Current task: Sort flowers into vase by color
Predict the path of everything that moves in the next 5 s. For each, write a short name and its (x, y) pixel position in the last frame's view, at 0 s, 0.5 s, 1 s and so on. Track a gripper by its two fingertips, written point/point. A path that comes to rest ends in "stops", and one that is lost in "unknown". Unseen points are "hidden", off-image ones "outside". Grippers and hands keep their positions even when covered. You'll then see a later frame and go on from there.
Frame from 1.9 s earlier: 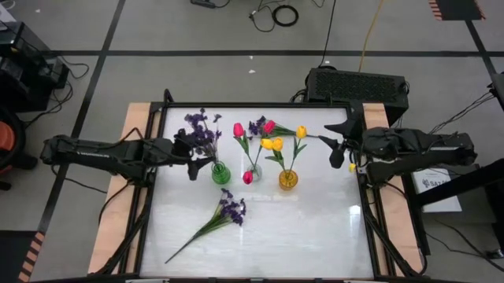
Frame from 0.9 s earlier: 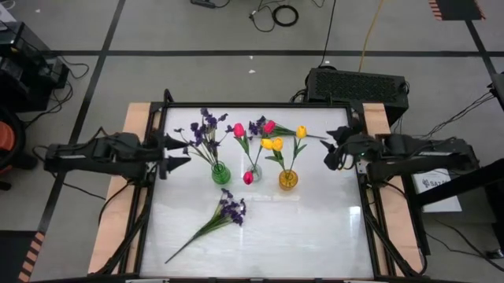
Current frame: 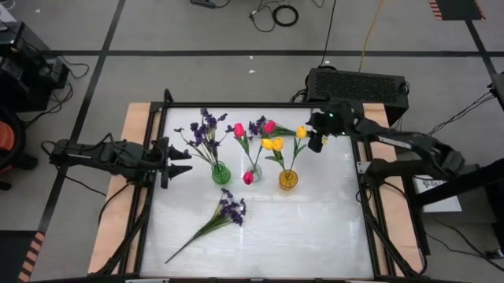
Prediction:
purple flower bunch: (276, 130) (276, 130) (277, 130) (280, 118) (297, 86) (317, 61) (309, 75) (281, 105) (232, 146) (205, 168) (196, 176)
robot's left gripper: (192, 158)/(193, 168) (194, 157)/(195, 167) (194, 158)/(194, 169) (194, 158)/(194, 169) (191, 144)/(194, 154) (183, 128)/(186, 139) (186, 126)/(187, 139) (192, 134)/(191, 150) (217, 157)/(214, 173) (224, 181)/(220, 198) (224, 184)/(220, 202)
robot's right gripper: (302, 131)/(305, 124) (300, 134)/(302, 130) (302, 139)/(304, 134) (303, 135)/(303, 135) (307, 106)/(307, 106) (323, 94)/(323, 94) (303, 110)/(303, 110) (277, 137)/(277, 137) (246, 171)/(246, 171) (224, 197)/(224, 197) (223, 197)/(223, 197)

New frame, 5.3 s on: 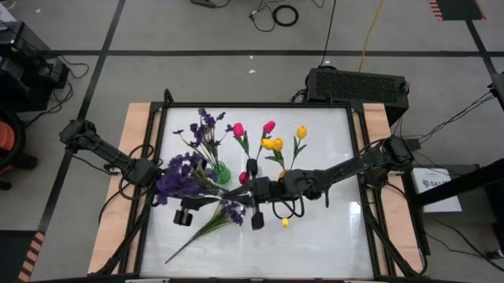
purple flower bunch: (190, 182) (176, 186) (171, 178) (187, 158) (204, 145) (215, 142) (220, 143) (223, 148) (225, 152) stops
robot's left gripper: (222, 189)/(219, 200) (212, 200)/(211, 202) (203, 188)/(203, 190) (214, 163)/(214, 164) (220, 152)/(220, 153) (226, 152)/(226, 153) (227, 152)/(228, 156) (224, 150)/(228, 162) (211, 150)/(215, 167) (201, 164)/(201, 183) (201, 208)/(197, 225)
robot's right gripper: (223, 195)/(223, 195) (225, 201)/(224, 192) (245, 208)/(243, 193) (271, 203)/(268, 191) stops

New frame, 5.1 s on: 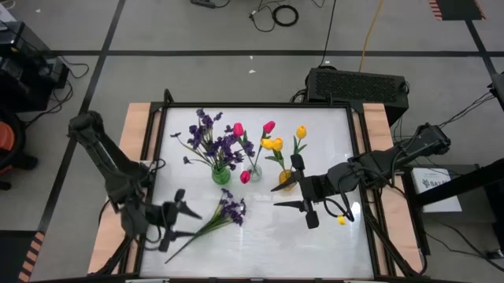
purple flower bunch: (217, 222) (217, 222) (217, 222) (217, 221) (217, 219) (223, 232) (214, 204) (211, 200) (204, 213) stops
robot's left gripper: (202, 217)/(198, 233) (209, 223)/(210, 235) (209, 216)/(213, 235) (204, 218)/(208, 233) (207, 223)/(209, 226) (208, 235)/(208, 236) (205, 207)/(205, 209) (218, 202)/(218, 203) (220, 209)/(220, 210) (224, 212)/(224, 213) (228, 200)/(229, 210)
robot's right gripper: (274, 204)/(271, 192) (274, 204)/(271, 192) (274, 204)/(272, 192) (274, 204)/(272, 192) (274, 204)/(272, 192) (275, 204)/(272, 192) (261, 207)/(258, 194) (231, 205)/(231, 190) (231, 210)/(230, 194) (231, 208)/(230, 199) (233, 204)/(233, 203)

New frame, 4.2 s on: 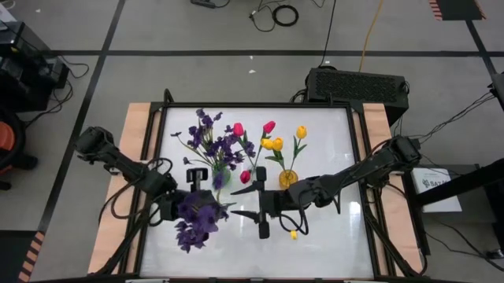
purple flower bunch: (202, 215) (204, 215) (205, 210) (197, 210) (193, 211) (190, 208) (181, 202) (185, 192) (196, 185) (198, 183) (198, 180)
robot's left gripper: (221, 212)/(221, 213) (224, 211)/(224, 214) (224, 193)/(225, 210) (237, 196)/(236, 215) (232, 199)/(231, 215) (229, 205)/(229, 210) (203, 193)/(203, 195) (211, 185)/(211, 187) (215, 171)/(216, 172) (216, 169)/(217, 171) (215, 163)/(218, 172)
robot's right gripper: (231, 210)/(230, 194) (231, 204)/(231, 203) (235, 202)/(235, 202) (236, 202)/(236, 202) (236, 201)/(236, 201) (236, 202)/(236, 202) (255, 209)/(254, 197) (283, 215)/(280, 203) stops

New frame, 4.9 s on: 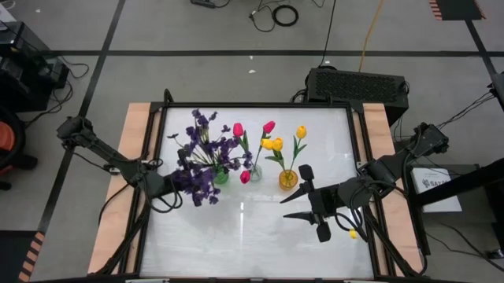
robot's left gripper: (216, 165)/(218, 172) (212, 160)/(217, 174) (207, 156)/(215, 174) (206, 154)/(215, 175) (206, 154)/(215, 175) (206, 153)/(216, 175) (207, 154)/(216, 175) (202, 161)/(211, 183) (192, 165)/(202, 191) (186, 176)/(193, 202) (197, 180)/(202, 192)
robot's right gripper: (283, 215)/(280, 203) (284, 215)/(281, 203) (284, 215)/(280, 203) (235, 194)/(236, 183) (218, 183)/(219, 169) (221, 191)/(223, 177) (218, 193)/(220, 178) (225, 207)/(225, 193) (228, 215)/(227, 200) stops

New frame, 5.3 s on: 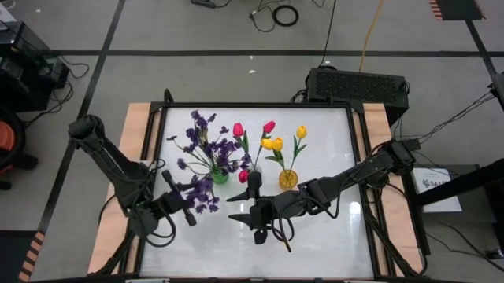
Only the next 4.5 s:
purple flower bunch: (202, 188) (207, 178) (209, 173) (208, 173) (209, 172) (211, 170) (214, 167) (214, 164) (214, 161) (212, 159)
robot's left gripper: (205, 182)/(207, 186) (208, 176)/(208, 177) (210, 171)/(210, 172) (210, 172)/(210, 173) (210, 175)/(210, 175) (210, 174)/(211, 176) (210, 172)/(212, 175) (212, 175)/(213, 177) (202, 170)/(206, 184) (199, 167)/(203, 182)

